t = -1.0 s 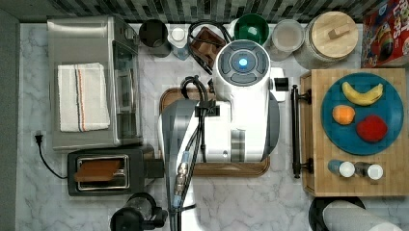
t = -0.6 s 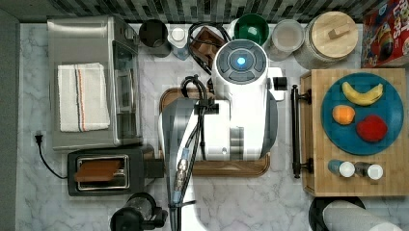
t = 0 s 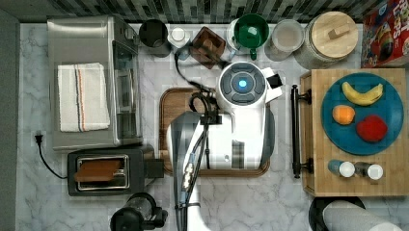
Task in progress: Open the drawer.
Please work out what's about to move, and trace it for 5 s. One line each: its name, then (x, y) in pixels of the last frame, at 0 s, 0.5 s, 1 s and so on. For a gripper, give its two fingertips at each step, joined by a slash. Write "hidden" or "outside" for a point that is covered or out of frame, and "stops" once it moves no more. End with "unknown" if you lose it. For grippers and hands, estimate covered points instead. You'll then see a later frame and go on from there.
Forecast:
wooden drawer with black handle: (345, 132) (345, 132) (345, 132) (345, 132) (345, 132) (345, 132) (345, 132) (345, 132) (345, 132) (345, 132) (336, 132)
gripper: (252, 112)/(223, 100) (273, 127)/(241, 124) (313, 131)/(282, 127) (337, 125)/(305, 119) (330, 109)/(298, 105) (314, 109)/(285, 107) (307, 127)/(279, 126) (305, 132)/(278, 130) (302, 130)/(276, 127) (302, 130)/(276, 123) (299, 130)/(275, 120)

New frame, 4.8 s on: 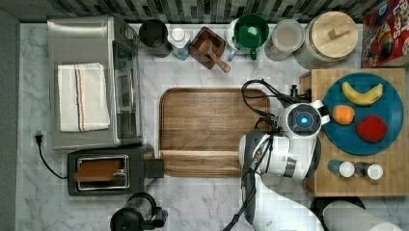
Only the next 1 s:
wooden drawer with black handle: (345, 132) (322, 132) (298, 133)
gripper: (301, 130)/(277, 121) (285, 126)/(260, 117) (249, 123)/(224, 119)

